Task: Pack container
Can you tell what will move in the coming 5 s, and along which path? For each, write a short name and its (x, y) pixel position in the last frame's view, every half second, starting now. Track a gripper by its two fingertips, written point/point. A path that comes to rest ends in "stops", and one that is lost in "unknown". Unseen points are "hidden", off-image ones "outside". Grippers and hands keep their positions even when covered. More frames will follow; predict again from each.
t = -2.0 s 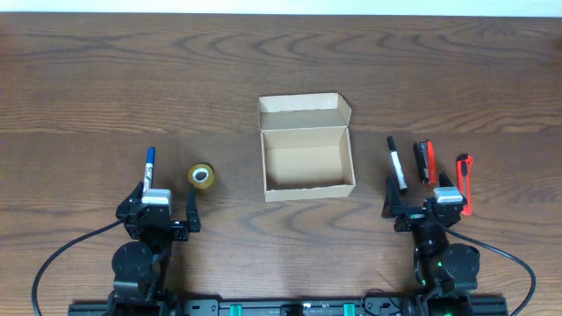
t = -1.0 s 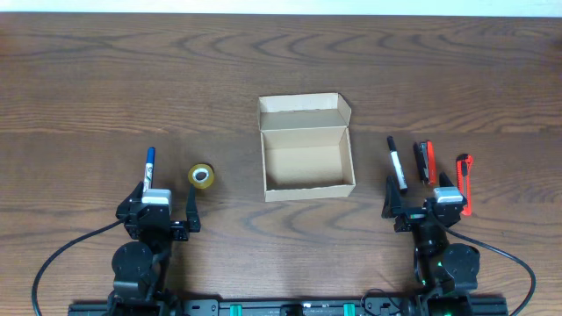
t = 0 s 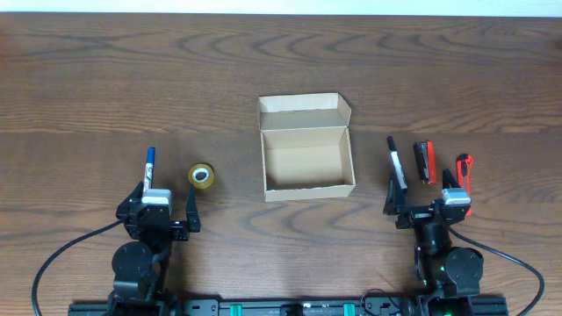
black-capped white marker: (397, 164) (397, 164) (397, 164) (397, 164) (397, 164) (397, 164) (395, 165) (390, 166) (387, 165) (382, 148) (365, 126)
robot's right gripper: (395, 173)/(441, 171) (393, 175)/(439, 174) (400, 144)/(445, 147) (394, 123)/(437, 123) (395, 147)/(437, 138) (378, 165)/(414, 156) (369, 170)/(403, 161) (378, 167)/(394, 164) (385, 164)/(385, 164) (382, 142)/(382, 142) (353, 129)/(353, 129)

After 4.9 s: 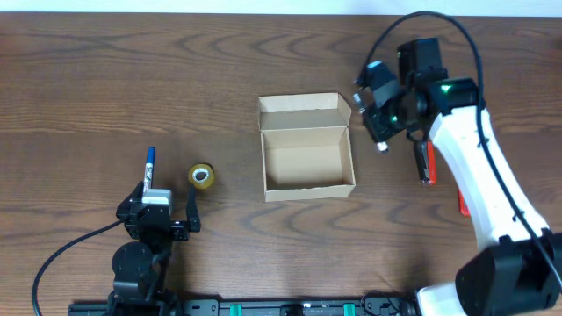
black-capped white marker: (370, 123) (347, 139) (324, 155) (310, 165) (309, 168) stops
robot's right gripper: (366, 122)/(366, 122) (299, 149)/(299, 149) (306, 162)/(306, 162) (310, 172)/(309, 163) (307, 172)/(309, 149) (378, 87)/(410, 75) (425, 130)/(457, 134) (412, 145)/(446, 147) (411, 151)/(442, 151) (408, 163)/(438, 163) (415, 163)/(434, 163)

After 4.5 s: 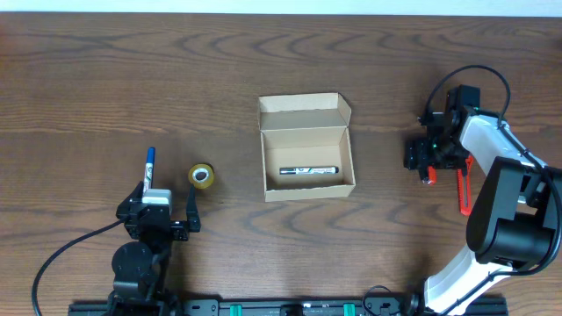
black-capped white marker: (309, 170) (309, 170) (309, 170) (309, 170) (309, 170) (309, 170) (309, 170) (308, 166) (304, 151) stops
red and black stapler: (425, 162) (422, 162) (419, 162) (389, 141) (353, 129) (332, 152) (318, 167) (316, 174) stops
robot's right gripper: (408, 163)/(438, 163) (415, 163)/(434, 163) (423, 160)/(425, 160) (403, 110)/(404, 110) (332, 141)/(333, 140) (322, 156)/(322, 155) (313, 169)/(313, 168) (315, 181)/(314, 168) (332, 122)/(347, 100) (465, 133)/(496, 145) (456, 162)/(489, 177)

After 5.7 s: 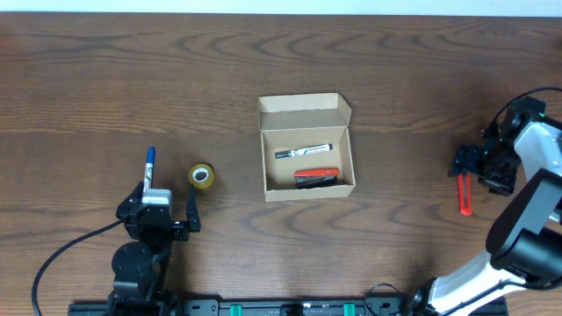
red utility knife: (465, 184) (463, 183) (460, 182) (454, 177) (414, 133) (357, 128) (318, 157) (310, 170) (306, 168) (303, 162) (303, 161)
robot's left gripper: (144, 182)/(191, 187) (144, 182)/(191, 187) (144, 182)/(191, 187) (144, 182)/(191, 187) (144, 182)/(191, 187) (144, 182)/(191, 187) (144, 182)/(191, 187) (144, 182)/(191, 187) (144, 183)/(191, 187) (132, 198)/(179, 194) (141, 157)/(189, 153)
robot's right gripper: (453, 174)/(487, 189) (444, 175)/(475, 186) (451, 178)/(467, 183) (456, 177)/(457, 178) (418, 123)/(419, 123) (339, 141)/(339, 139) (314, 159)/(314, 158) (310, 170)/(310, 169) (309, 184)/(305, 160) (299, 157)/(296, 125) (361, 87)/(394, 59)

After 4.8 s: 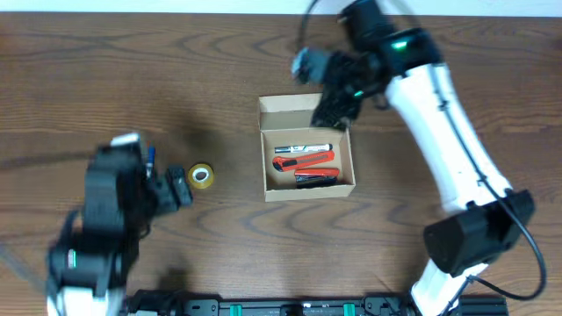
robot's left gripper: (133, 175)/(181, 167) (152, 157)/(198, 159) (184, 146)/(225, 152) (193, 172)/(233, 179) (210, 174)/(249, 183) (210, 175)/(248, 184) (208, 181)/(245, 189) (207, 181)/(245, 190) (207, 179)/(244, 188) (208, 171)/(245, 180) (209, 176)/(245, 185)
robot's right gripper: (315, 122)/(330, 81) (434, 72)/(479, 64) (442, 72)/(488, 68) (443, 72)/(488, 67) (440, 76)/(485, 72) stops

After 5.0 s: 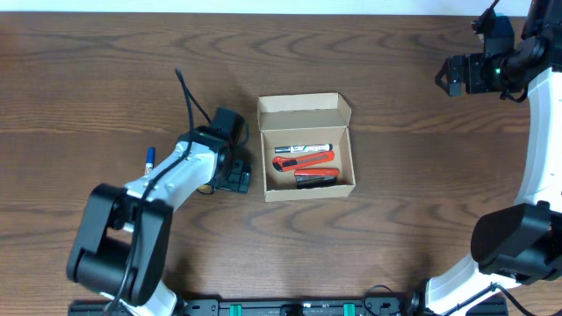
yellow tape roll: (206, 179) (220, 180) hidden hidden hidden hidden hidden (305, 159) stops
robot's left gripper: (209, 176)/(245, 185) (232, 184)/(233, 184) (240, 144)/(241, 145) (302, 158)/(302, 159) (318, 165)/(319, 167) (313, 166)/(315, 184) (300, 136)/(310, 164) (160, 108)/(201, 121) (127, 161)/(175, 162) (136, 172)/(176, 171) (140, 173)/(177, 173)
robot's right gripper: (440, 79)/(485, 75) (440, 79)/(485, 75) (443, 77)/(488, 73) (471, 80)/(518, 80) stops

